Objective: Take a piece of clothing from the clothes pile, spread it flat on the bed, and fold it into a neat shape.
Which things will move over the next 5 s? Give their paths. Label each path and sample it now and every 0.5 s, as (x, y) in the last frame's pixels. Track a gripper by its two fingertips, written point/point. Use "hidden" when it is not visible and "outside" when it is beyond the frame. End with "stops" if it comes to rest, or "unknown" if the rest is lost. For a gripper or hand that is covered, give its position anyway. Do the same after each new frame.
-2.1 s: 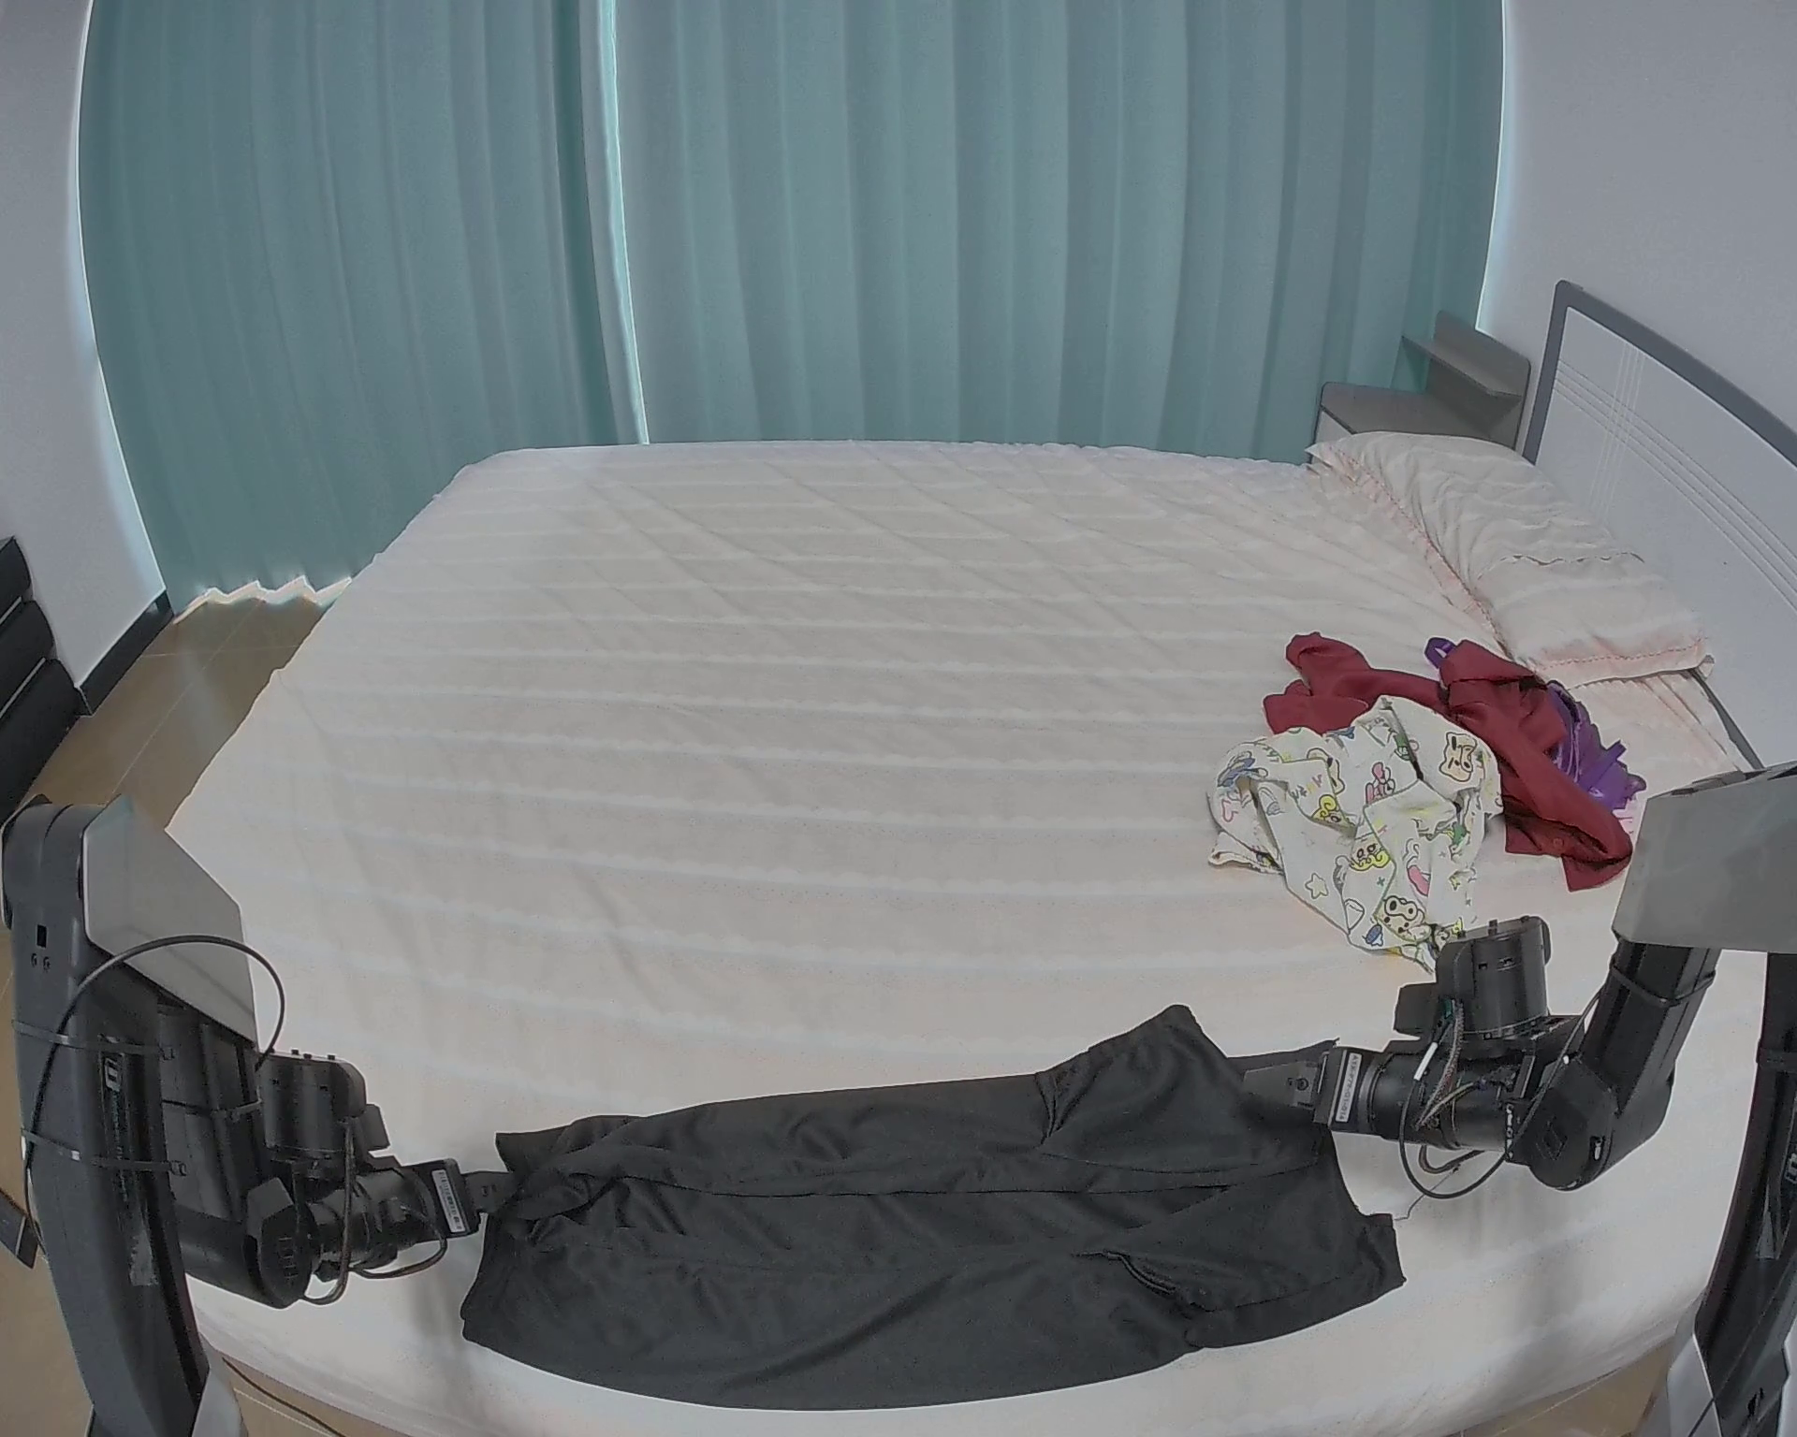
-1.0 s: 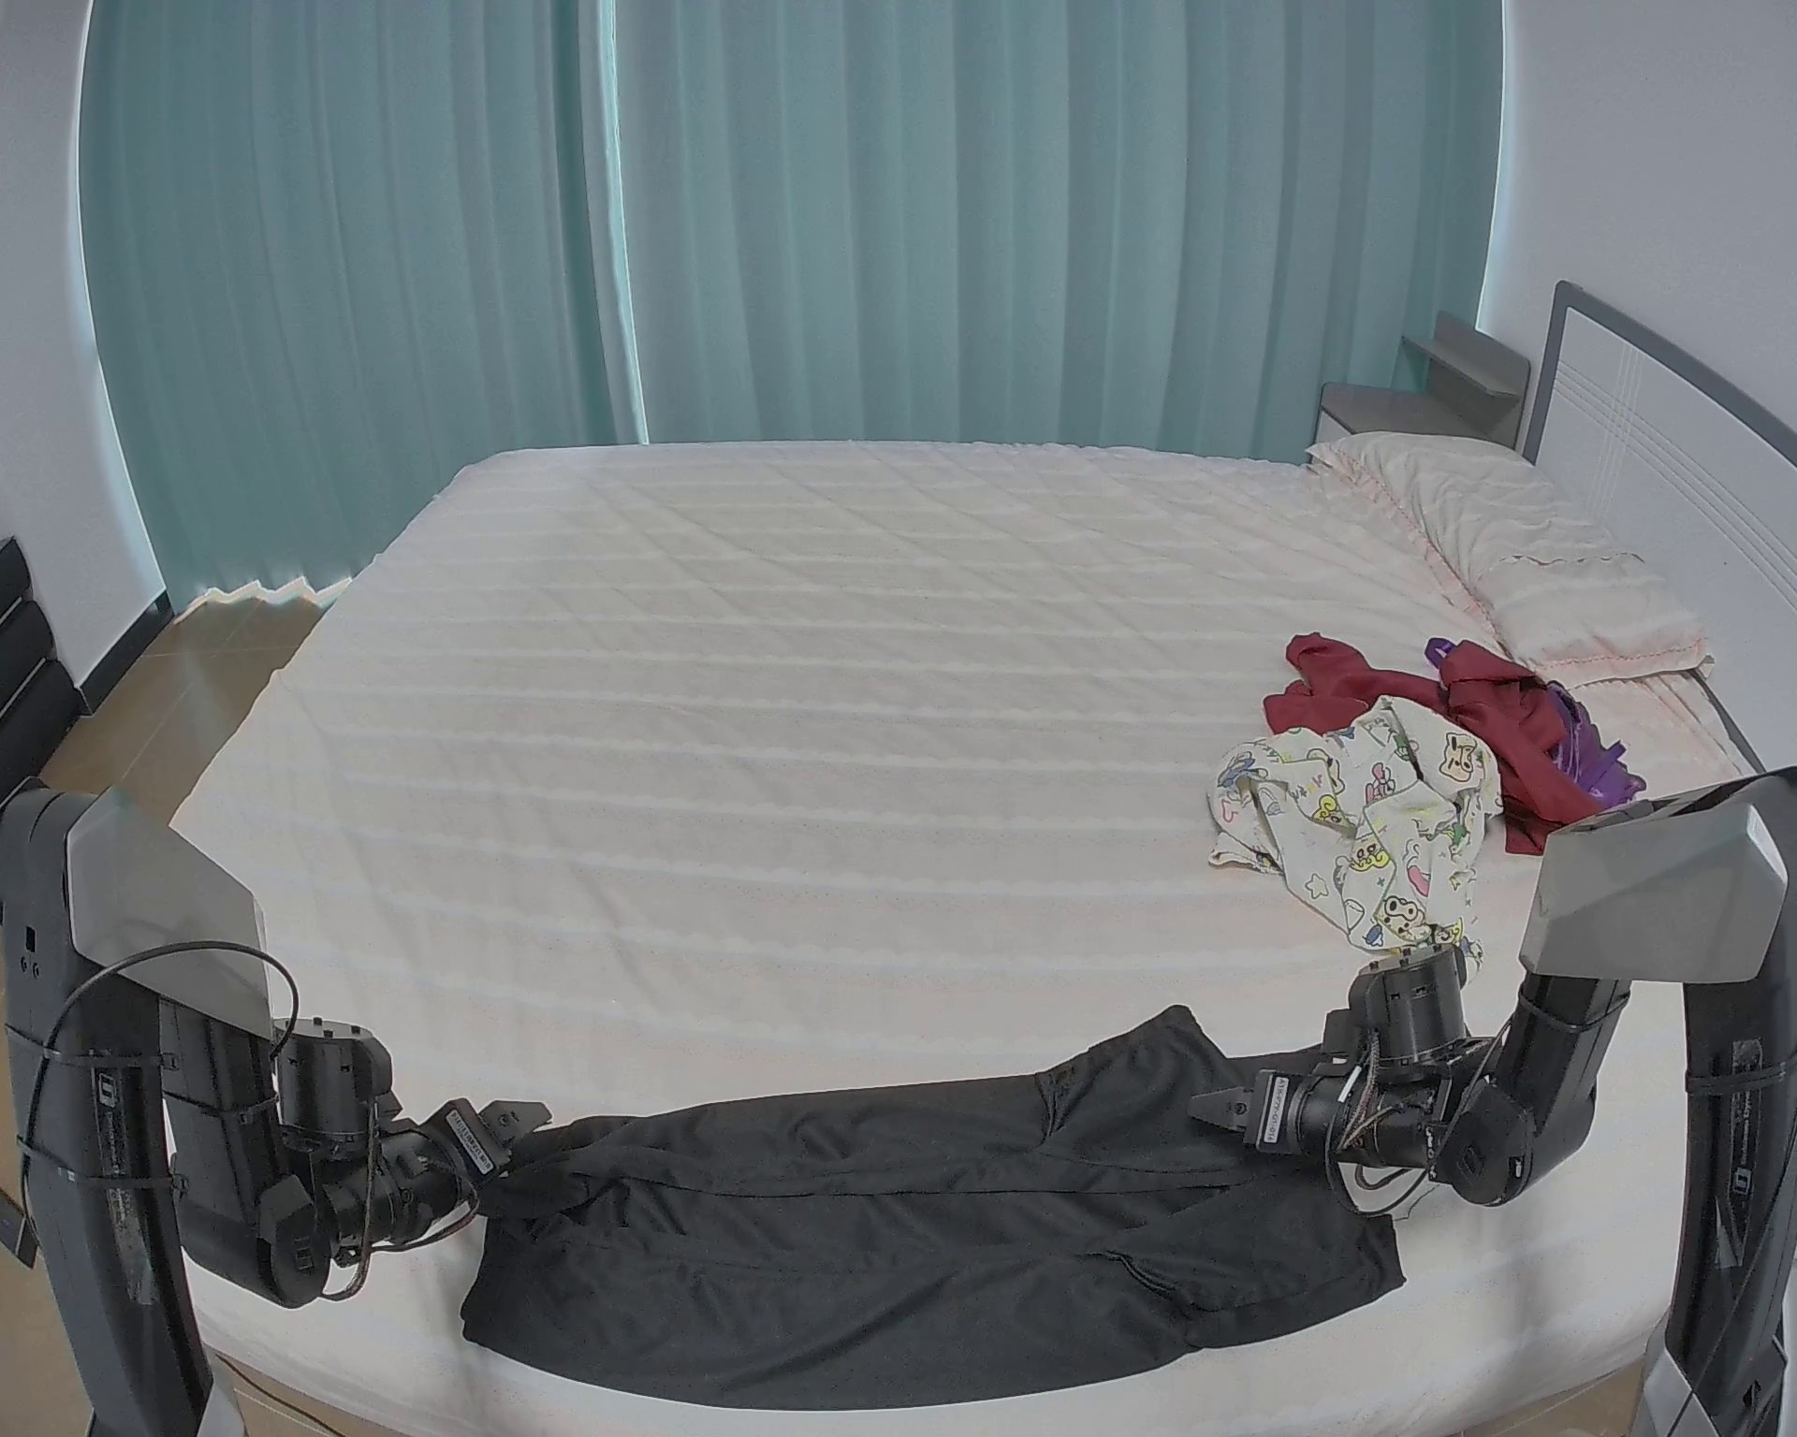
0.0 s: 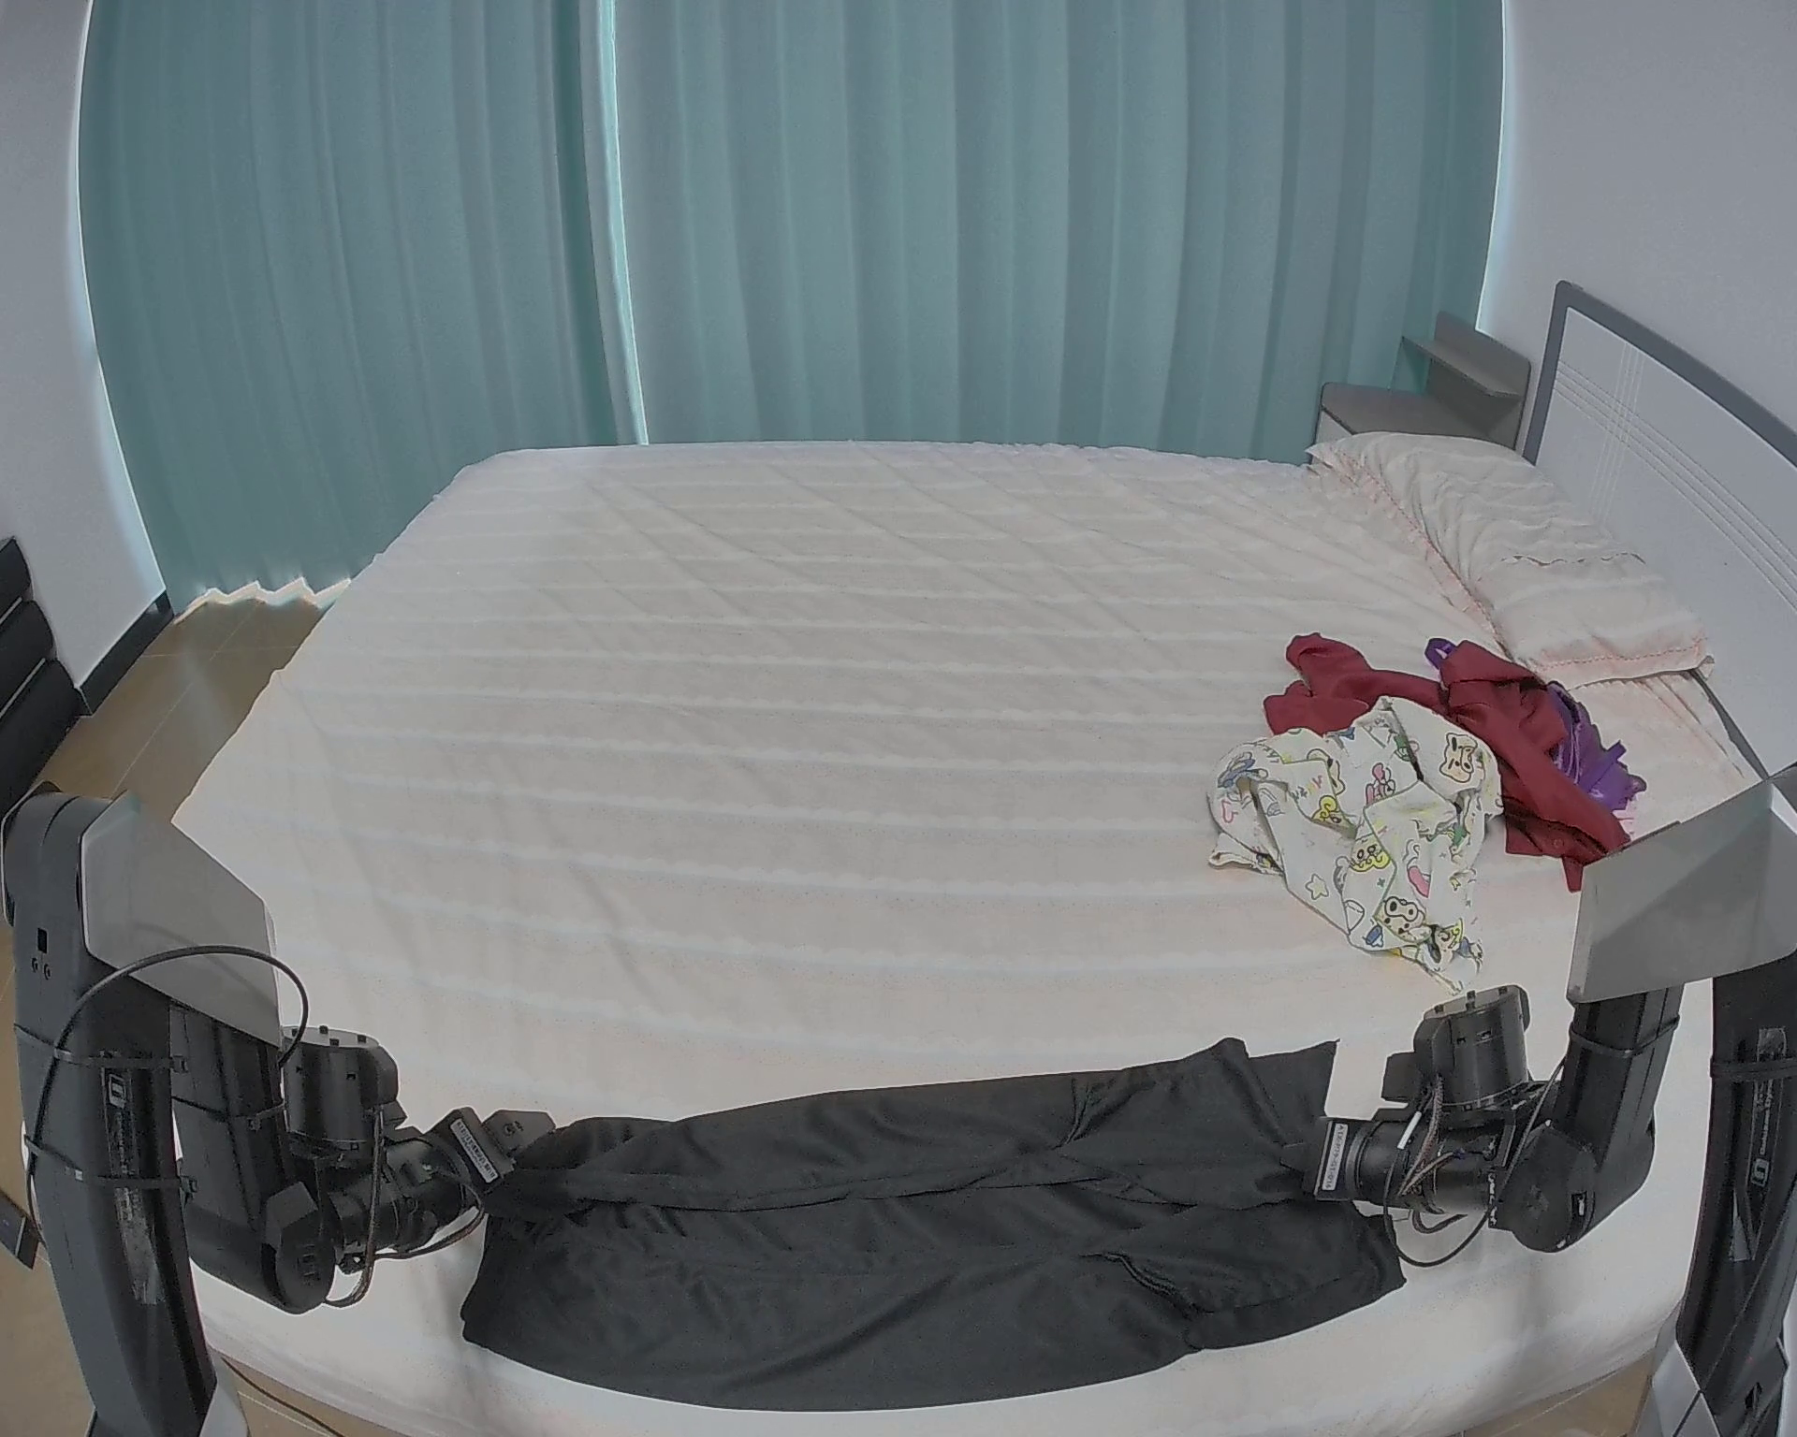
black trousers: (943, 1235) (943, 1235) (943, 1235) (943, 1235) (942, 1223) (938, 1175) stops
robot's left gripper: (465, 1184)/(546, 1123) (452, 1151)/(524, 1081) (444, 1142)/(526, 1071) (452, 1219)/(546, 1155) (456, 1223)/(545, 1152) (448, 1198)/(529, 1121) (457, 1132)/(534, 1046) (470, 1109)/(541, 1017) (482, 1125)/(551, 1032) (480, 1130)/(549, 1038) (476, 1155)/(552, 1070)
robot's right gripper: (1288, 1150)/(1307, 1152) (1253, 1101)/(1351, 1112) (1255, 1096)/(1351, 1115) (1278, 1110)/(1367, 1143) (1275, 1107)/(1351, 1162) (1247, 1069)/(1318, 1132) (1231, 1041)/(1309, 1106) (1271, 1038)/(1353, 1099) (1193, 1055)/(1276, 1118) (1233, 1096)/(1241, 1102) (1258, 1051)/(1263, 1055)

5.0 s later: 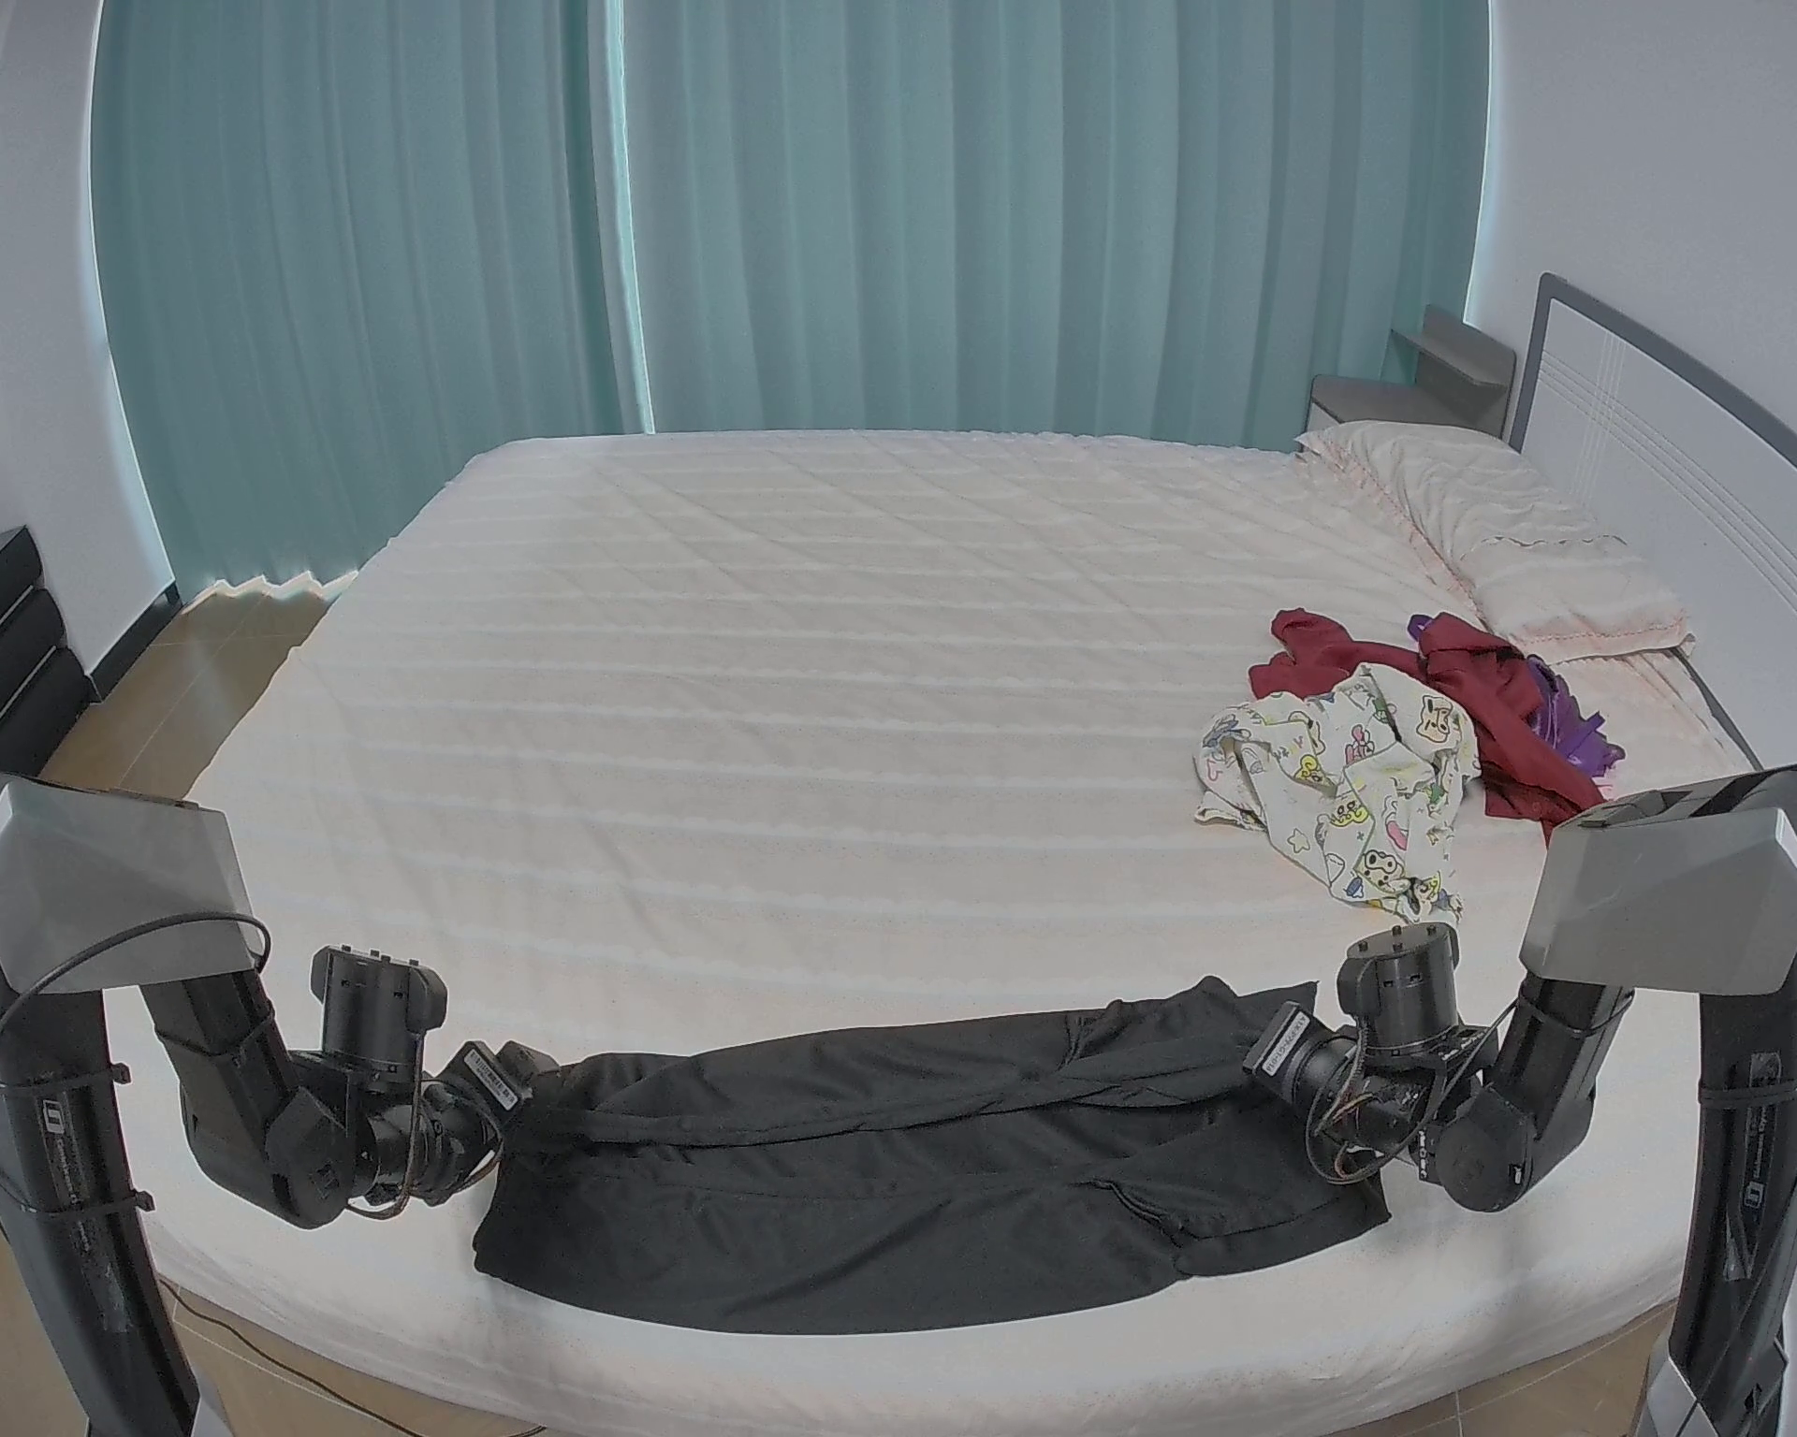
black trousers: (935, 1165) (938, 1165) (931, 1148) (925, 1132) (922, 1131) (923, 1153) (924, 1163) stops
robot's left gripper: (476, 1155)/(552, 1070) (485, 1152)/(564, 1070) (516, 1122)/(522, 1117) (488, 1020)/(493, 1015) (465, 948)/(469, 943) (458, 1008)/(462, 1004) (478, 1112)/(483, 1108) (429, 1184)/(521, 1125) (418, 1145)/(488, 1059) (448, 1137)/(509, 1041) (455, 1151)/(517, 1057)
robot's right gripper: (1258, 1051)/(1263, 1055) (1265, 1039)/(1270, 1043) (1266, 1040)/(1271, 1044) (1287, 995)/(1292, 999) (1308, 930)/(1313, 934) (1305, 1005)/(1310, 1008) (1305, 1077)/(1310, 1080) (1268, 1076)/(1356, 1115) (1297, 1005)/(1380, 1051) (1211, 986)/(1302, 1016) (1184, 991)/(1275, 1011)

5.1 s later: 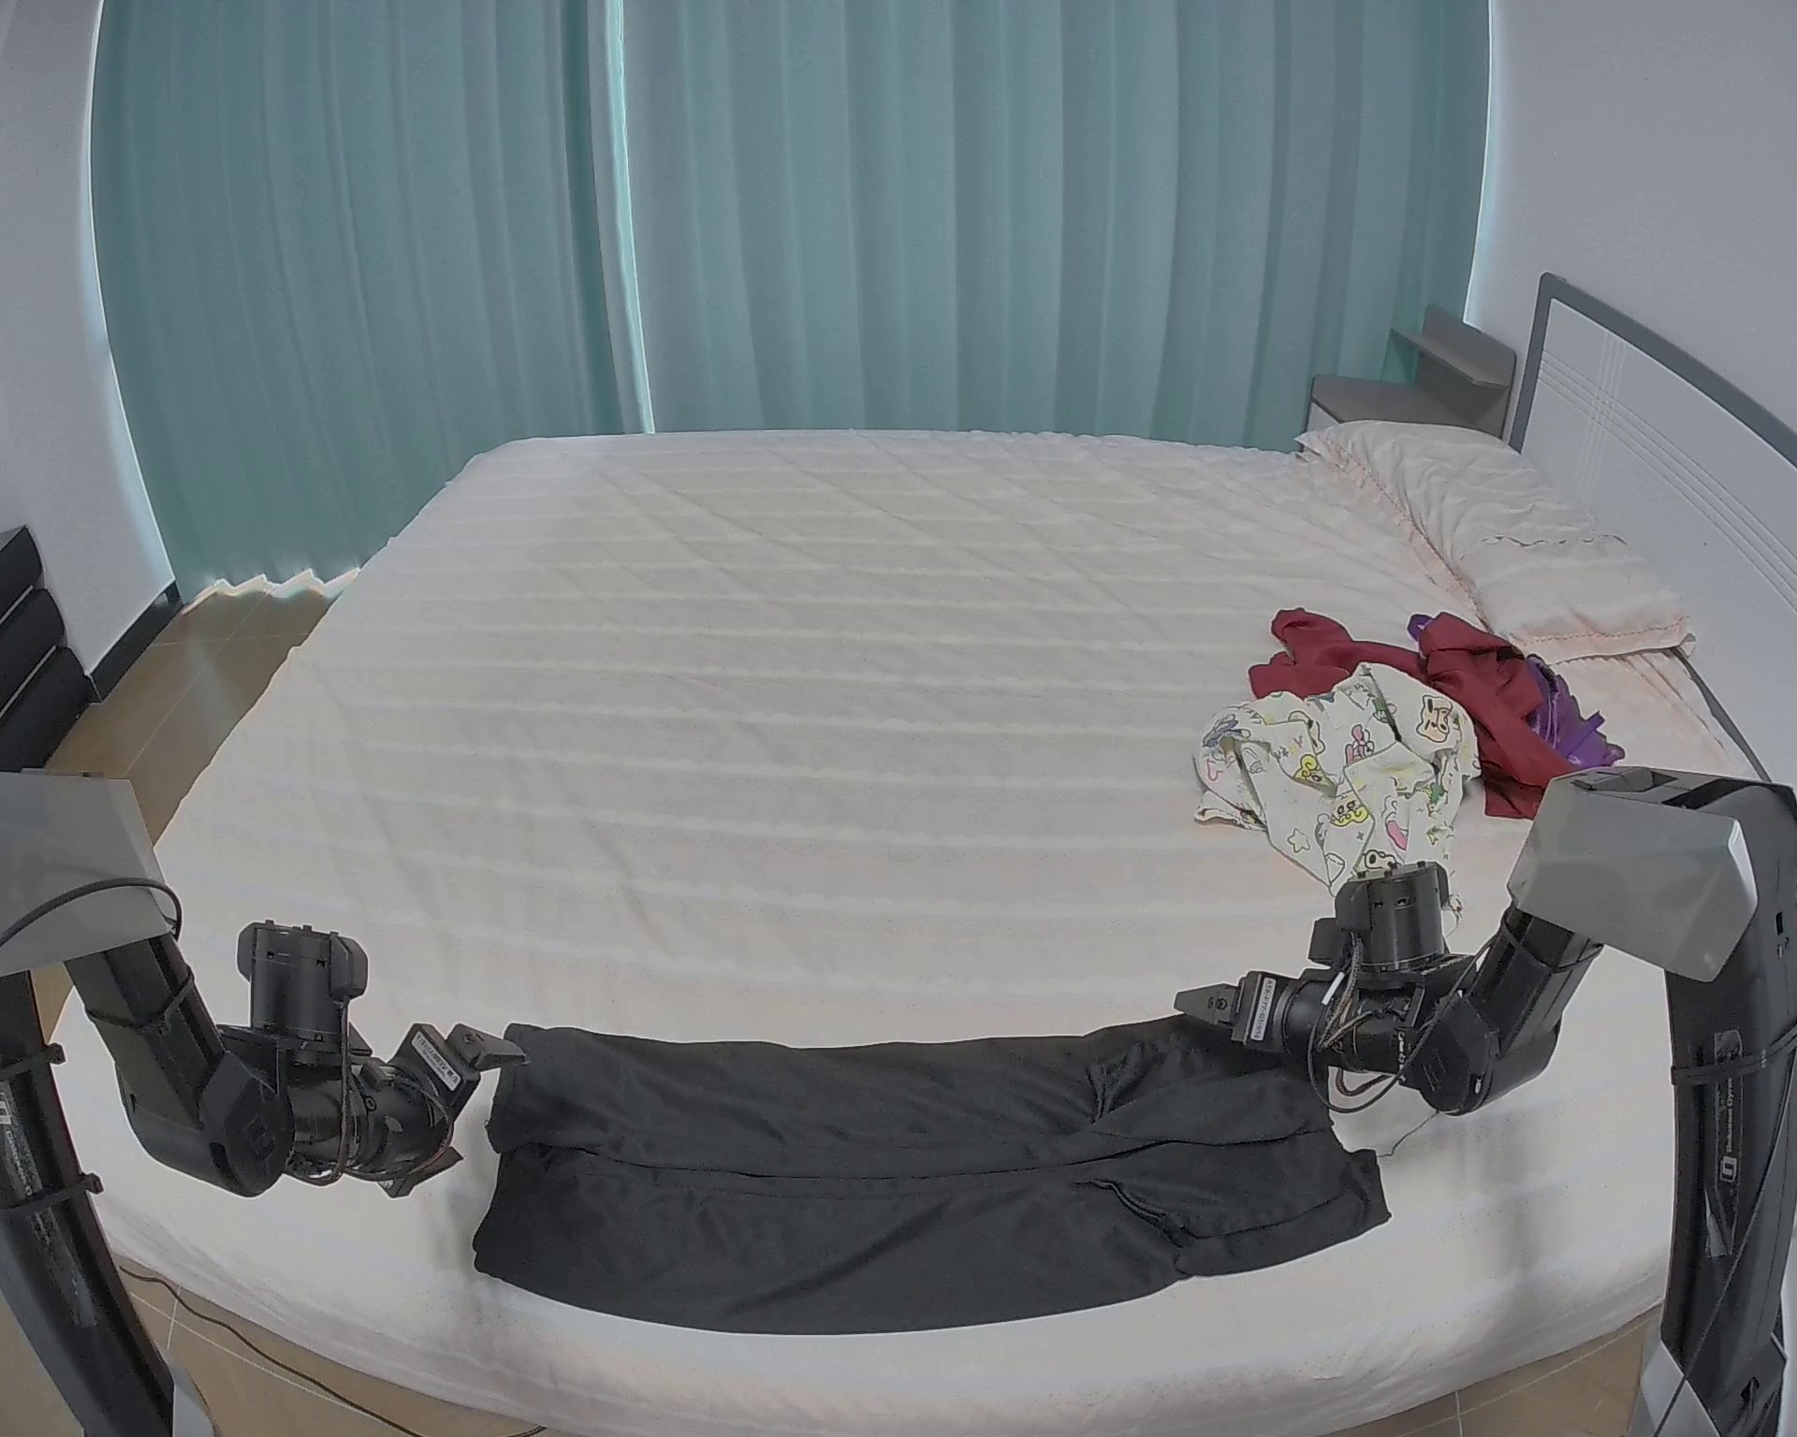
robot's right gripper: (1183, 997)/(1274, 1016) (1238, 1025)/(1243, 1026) (1272, 1028)/(1276, 1030) (1279, 1025)/(1297, 1029) (1148, 986)/(1247, 998) (1088, 1036)/(1195, 1020) (1139, 1049)/(1156, 1045) (1144, 990)/(1150, 989) (1125, 983)/(1131, 982) (1101, 987)/(1210, 981) (1191, 1000)/(1291, 1012)

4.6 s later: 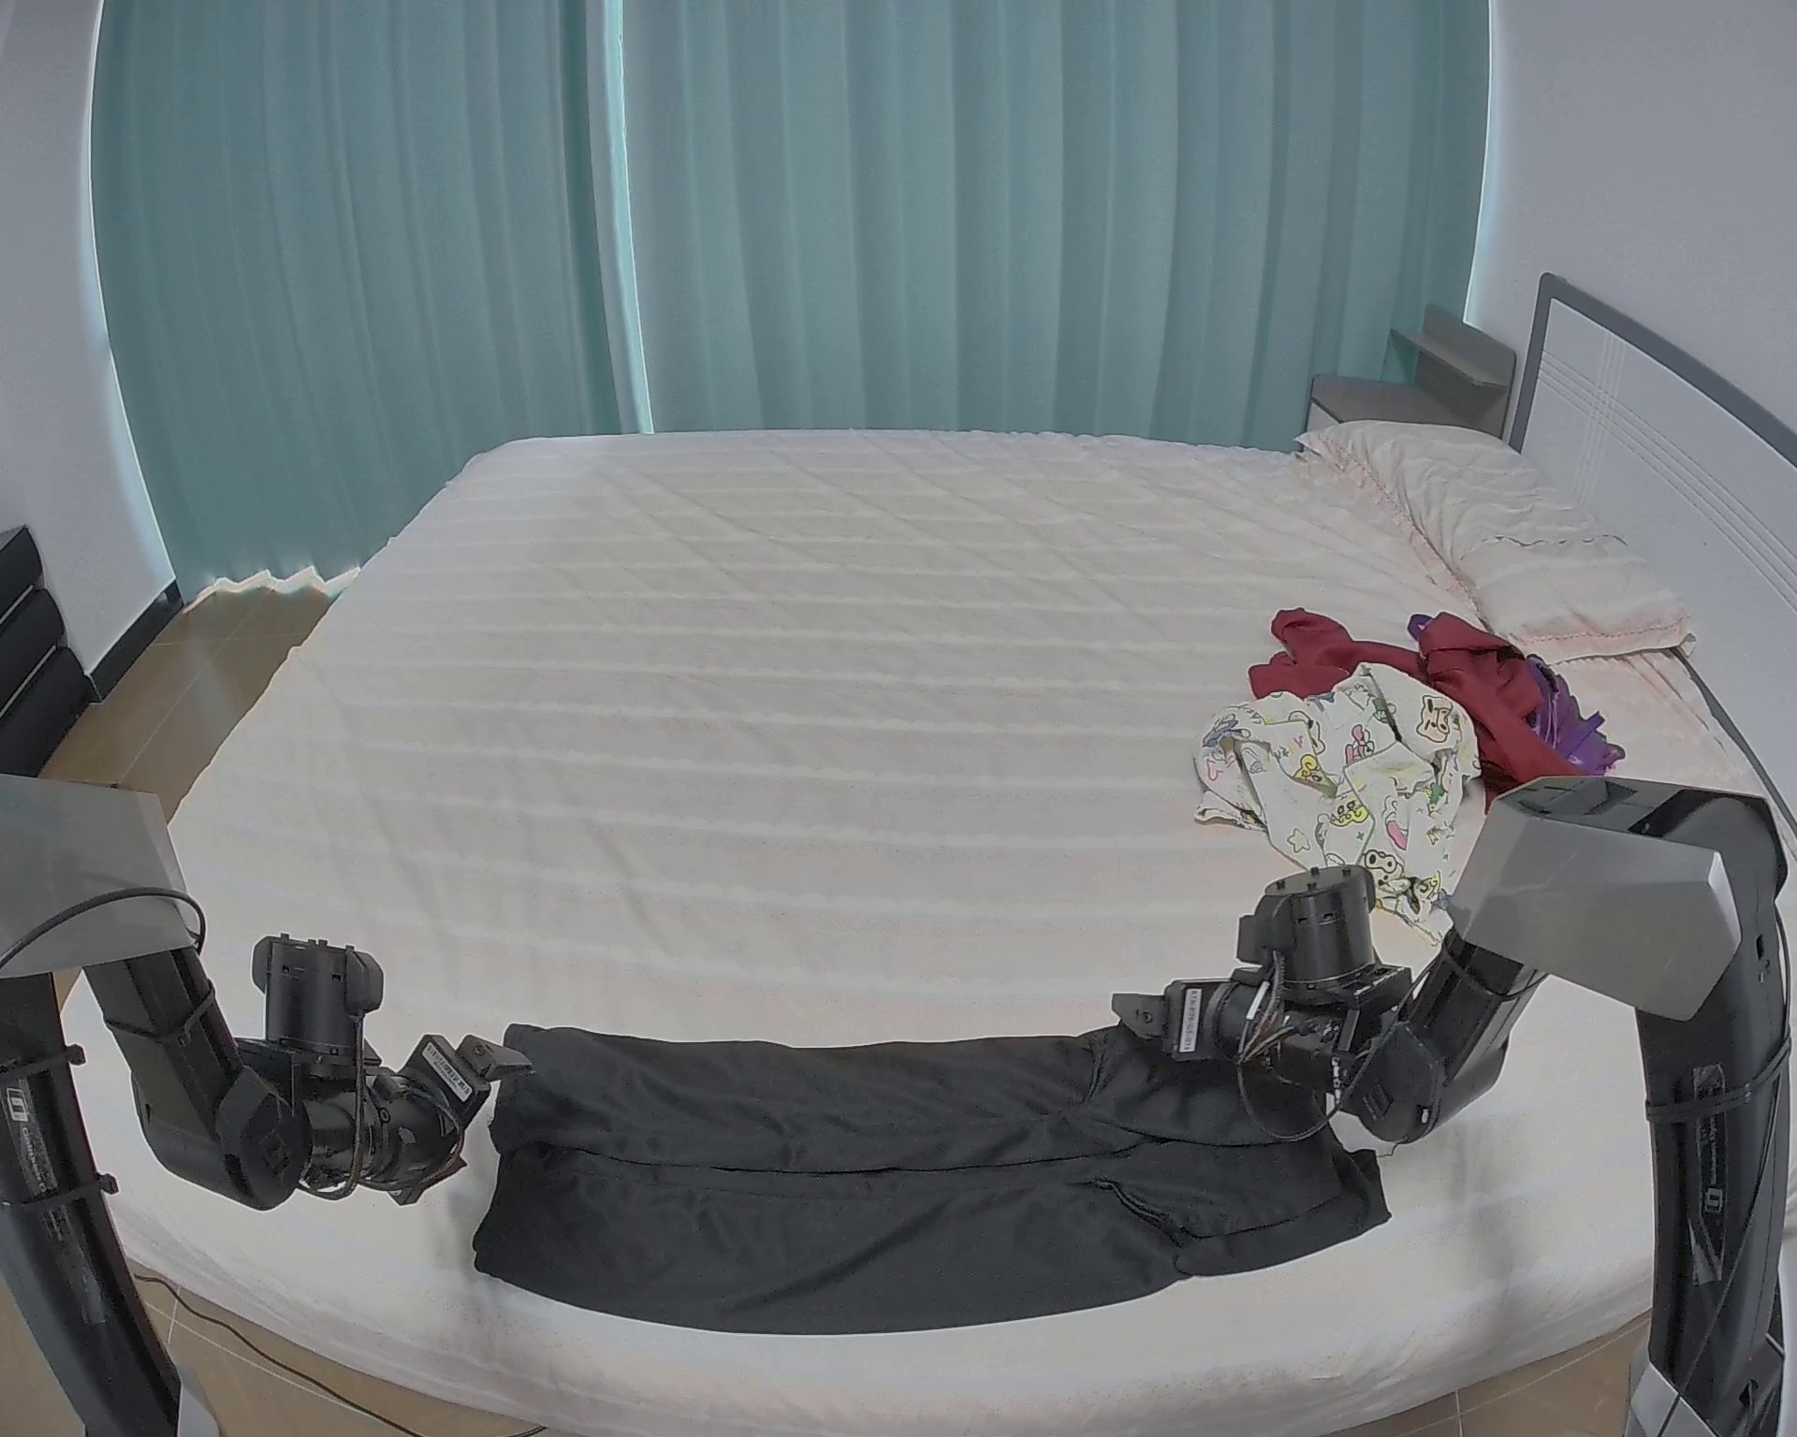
black trousers: (927, 1168) (927, 1168) (927, 1168) (927, 1168) (927, 1168) (924, 1157) (917, 1130) (937, 1118) (974, 1125) stops
robot's left gripper: (460, 1158)/(524, 1067) (460, 1158)/(525, 1067) (460, 1159)/(525, 1068) (460, 1158)/(525, 1067) (460, 1158)/(525, 1067) (459, 1115)/(522, 1022) (464, 1125)/(529, 1034) (459, 1120)/(523, 1028) (460, 1053)/(537, 971) (535, 1042)/(631, 993) (563, 1029)/(613, 1005)
robot's right gripper: (1129, 993)/(1237, 991) (1189, 1007)/(1290, 1018) (1244, 1013)/(1249, 1014) (1233, 1007)/(1266, 1013) (1250, 978)/(1341, 1026) (1244, 979)/(1320, 1051) (1247, 1011)/(1321, 1079) (1276, 977)/(1346, 1051) (1276, 975)/(1346, 1048) (1271, 982)/(1342, 1054) (1270, 990)/(1341, 1060)

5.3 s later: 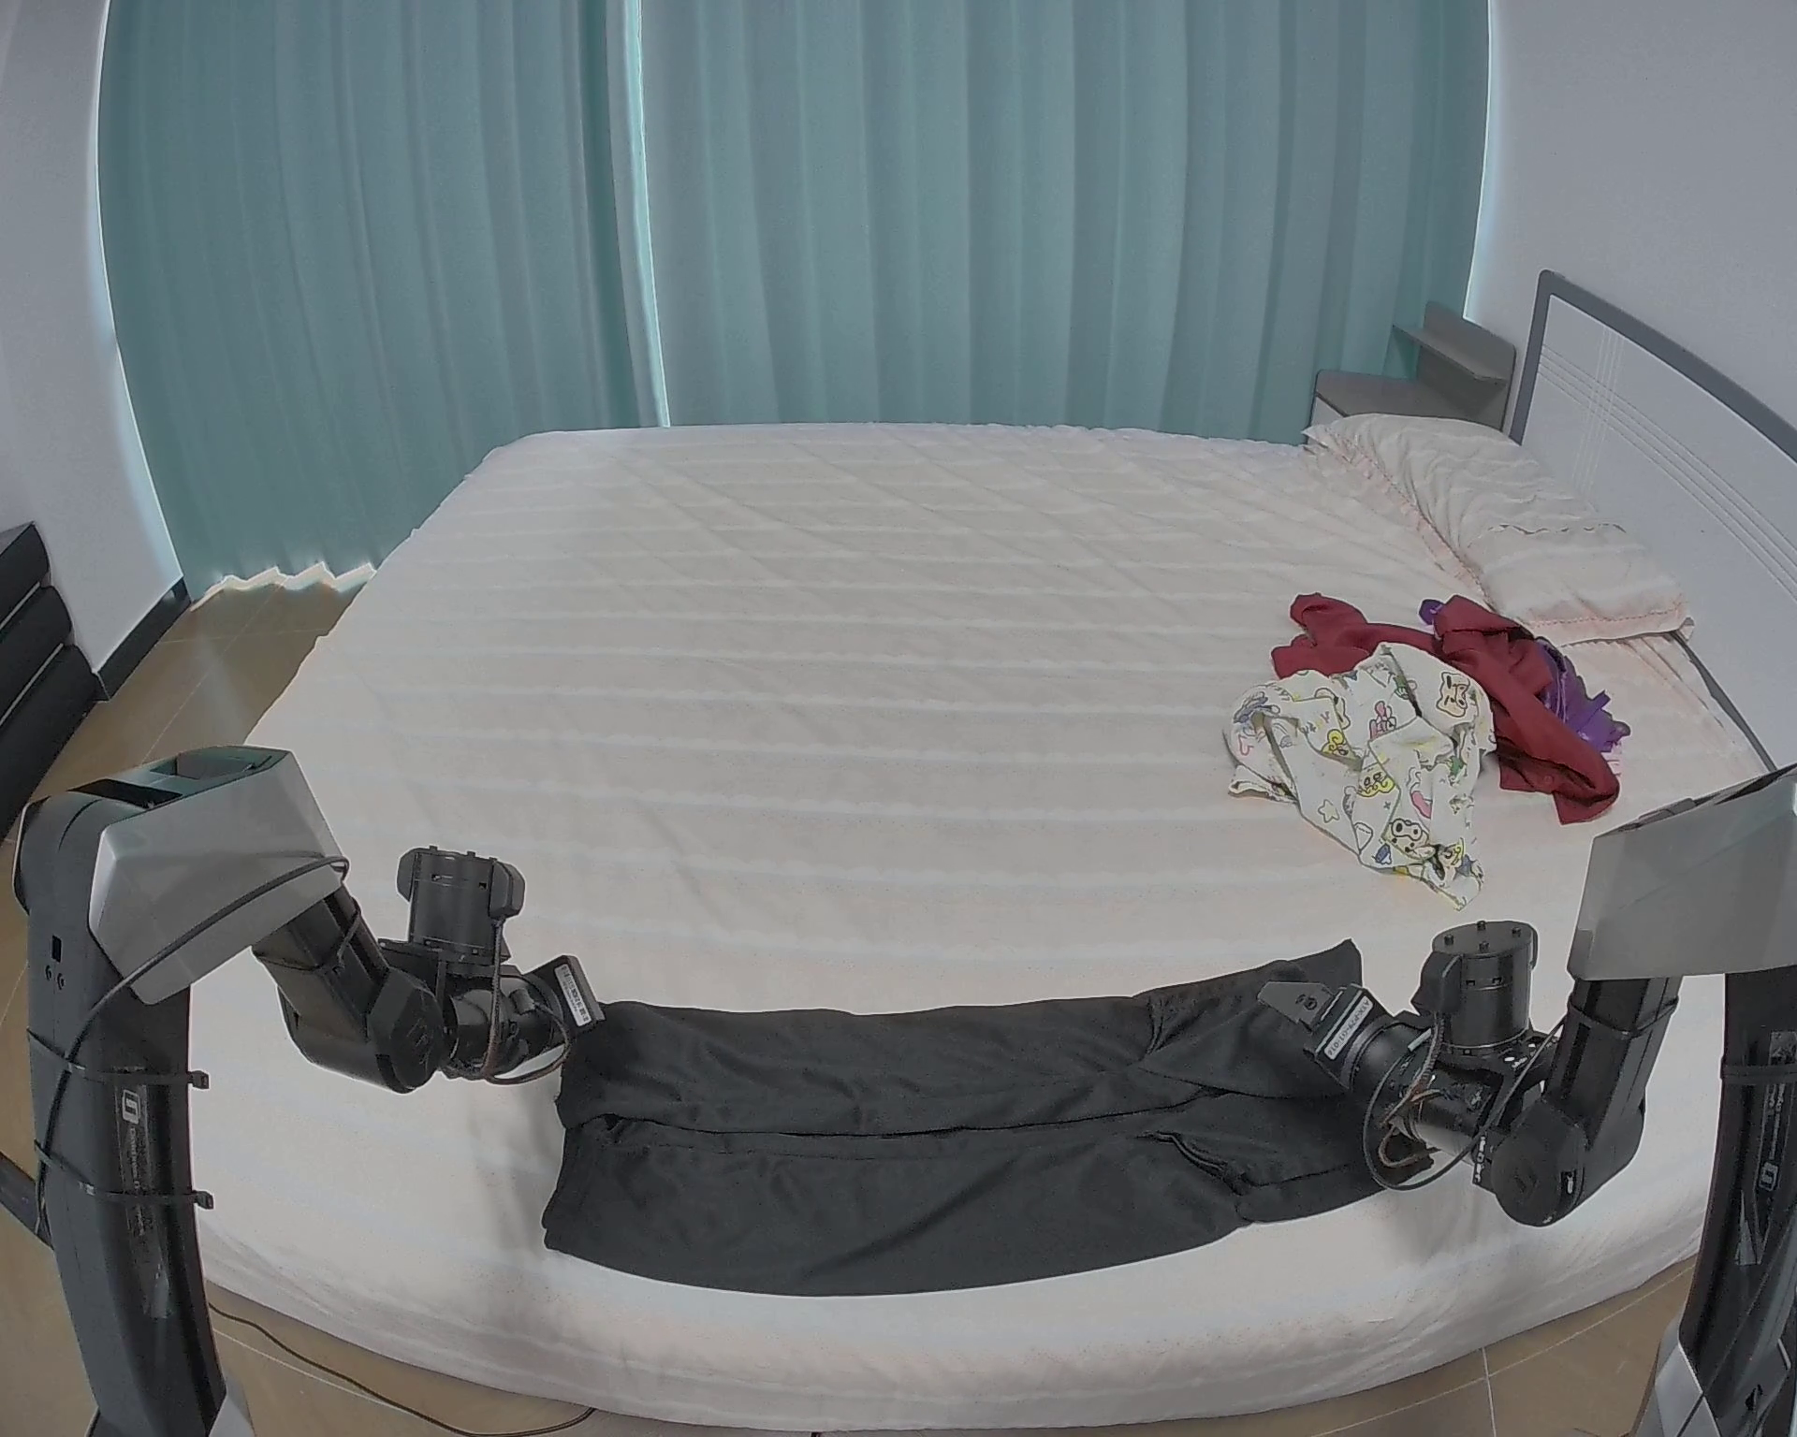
robot's left gripper: (571, 1016)/(577, 1013) (547, 1003)/(553, 1000) (548, 1032)/(640, 982) (600, 1017)/(616, 1009) (579, 989)/(584, 986) (568, 980)/(573, 978) (569, 986)/(574, 983) (565, 988)/(570, 984) (566, 990)/(571, 987) (565, 996)/(570, 992) (567, 1005)/(571, 1001)
robot's right gripper: (1270, 991)/(1341, 1062) (1269, 993)/(1340, 1063) (1264, 999)/(1337, 1069) (1263, 1002)/(1336, 1071) (1263, 1002)/(1336, 1071) (1266, 1003)/(1338, 1072) (1291, 1012)/(1363, 1077) (1301, 1039)/(1377, 1102) (1298, 1058)/(1353, 1102) (1338, 1065)/(1342, 1068) (1354, 1044)/(1358, 1048)

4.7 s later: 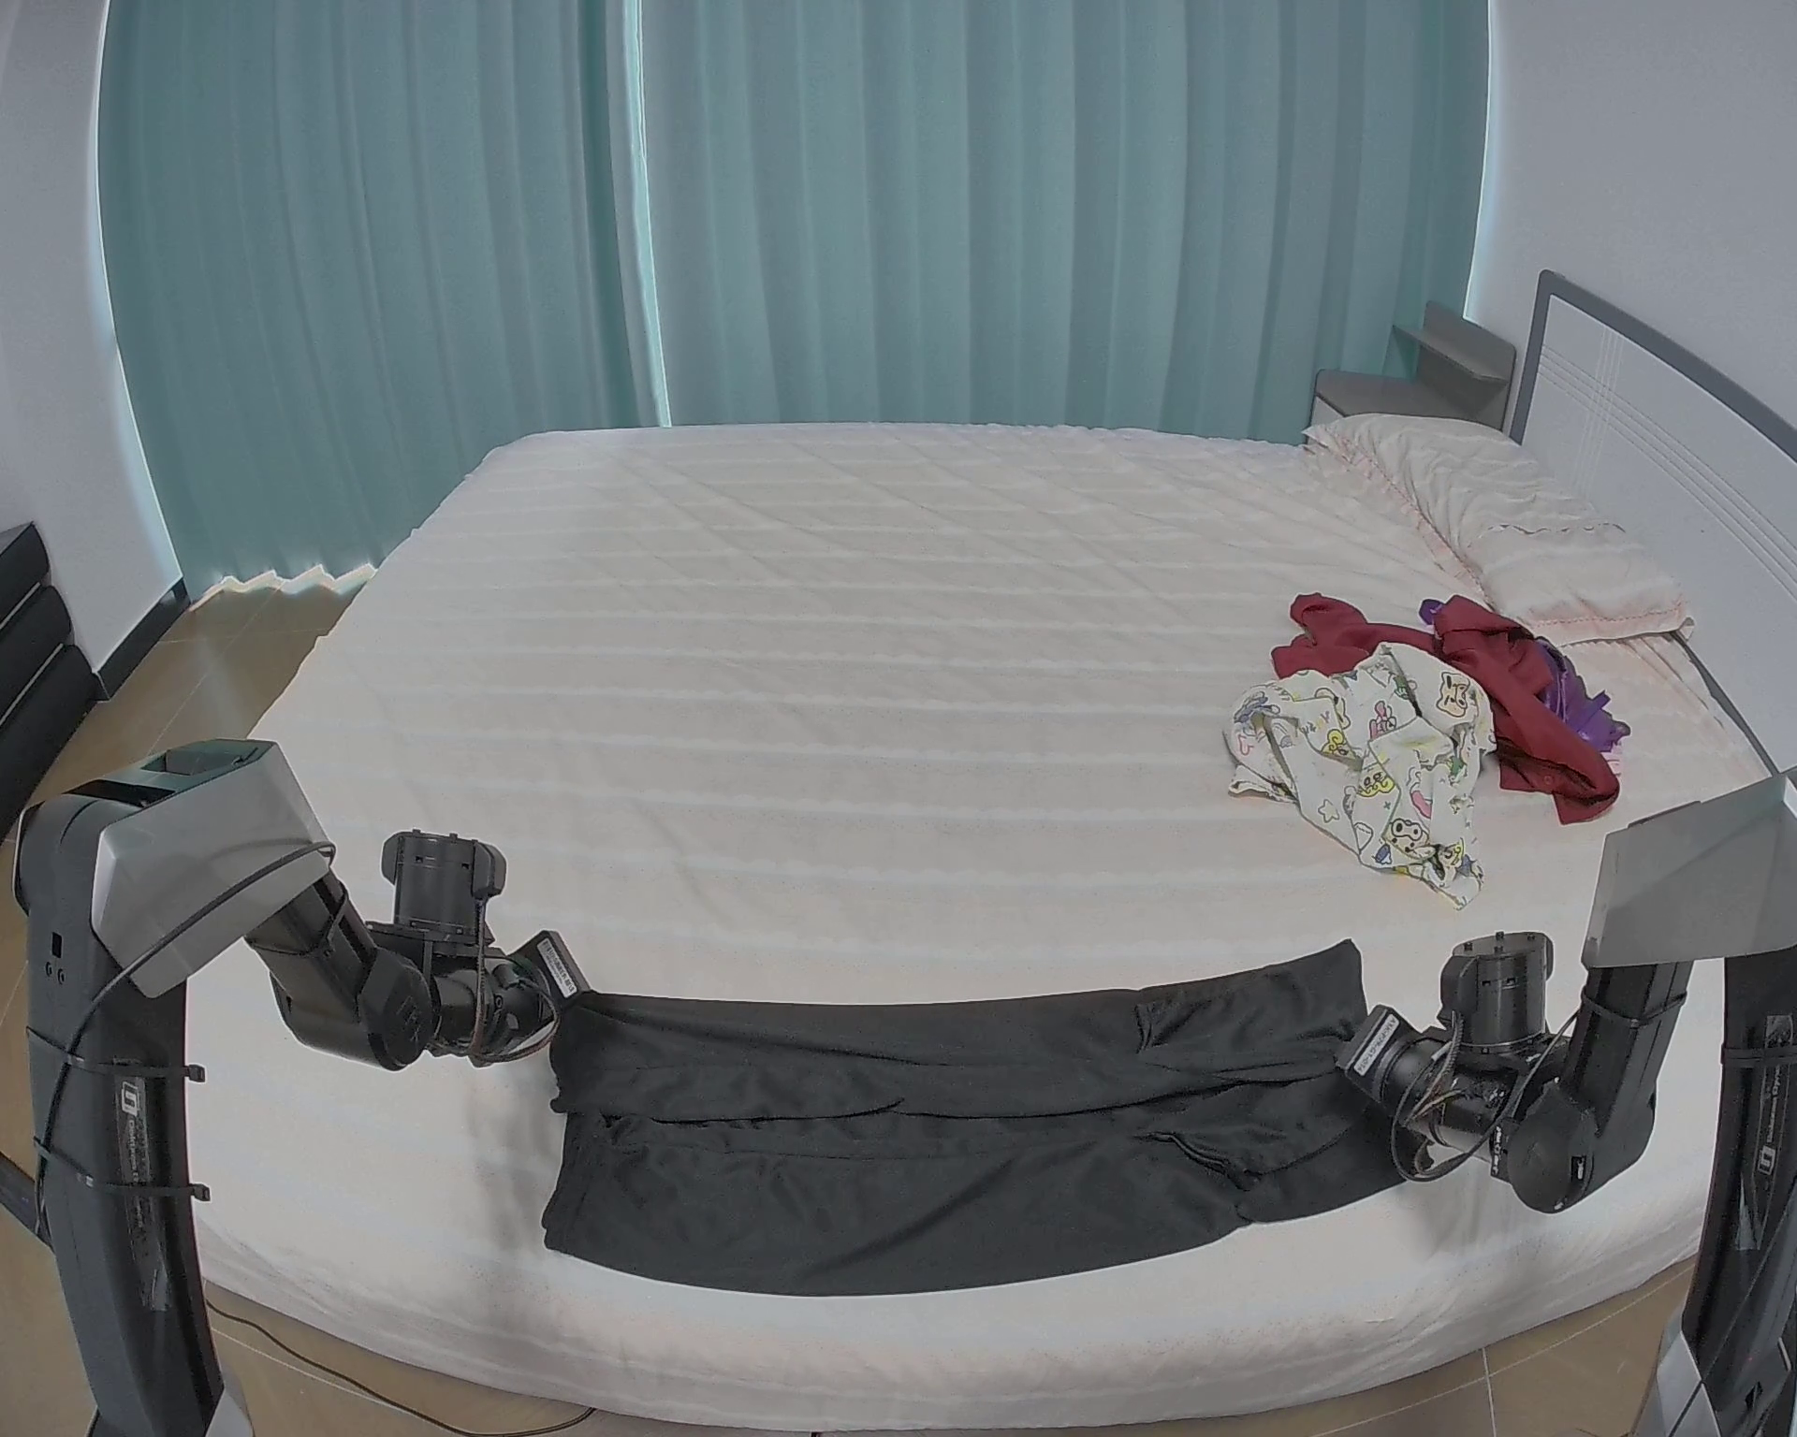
robot's left gripper: (565, 999)/(570, 995) (562, 1011)/(579, 999) (548, 1055)/(632, 995) (557, 1060)/(647, 1025) (595, 1056)/(600, 1054) (564, 1027)/(569, 1025) (558, 1020)/(563, 1017) (558, 1020)/(563, 1017) (559, 1019)/(564, 1016) (557, 1014)/(561, 1011) (547, 1003)/(551, 1000)
robot's right gripper: (1345, 1049)/(1350, 1053) (1351, 1055)/(1356, 1058) (1343, 1070)/(1348, 1073) (1332, 1077)/(1336, 1080) (1332, 1078)/(1336, 1081) (1338, 1074)/(1345, 1079) (1323, 1004)/(1398, 1067) (1278, 987)/(1343, 1069) (1244, 1029)/(1315, 1107) (1249, 1021)/(1302, 1076) (1285, 1029)/(1289, 1033)

